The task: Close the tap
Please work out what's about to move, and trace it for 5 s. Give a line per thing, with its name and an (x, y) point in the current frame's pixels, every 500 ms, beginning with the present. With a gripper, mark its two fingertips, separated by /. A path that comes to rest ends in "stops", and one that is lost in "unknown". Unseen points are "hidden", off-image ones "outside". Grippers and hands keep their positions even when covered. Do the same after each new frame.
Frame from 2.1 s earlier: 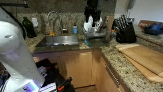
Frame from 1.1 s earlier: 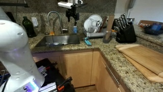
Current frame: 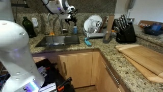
gripper: (76, 25)/(70, 25) (68, 31)/(62, 31) (68, 33)/(62, 32) (69, 31)/(64, 31) (68, 29)/(63, 29) (72, 27)/(67, 27) (70, 28)/(65, 27) (72, 27)/(67, 27) (73, 26)/(68, 27) (73, 24)/(68, 25) (75, 23)/(70, 24)

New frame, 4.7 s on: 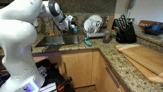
blue soap pump bottle: (75, 29) (76, 29) (76, 31) (73, 43) (71, 44) stops
gripper: (74, 24)/(69, 25) (75, 22)/(71, 24) (77, 26)/(73, 28) (76, 25)/(71, 27) (75, 25)/(70, 25) (75, 26)/(70, 26) (77, 24)/(73, 24) (76, 28)/(71, 28) (73, 29)/(69, 28) (73, 29)/(69, 27) (72, 30)/(69, 27)

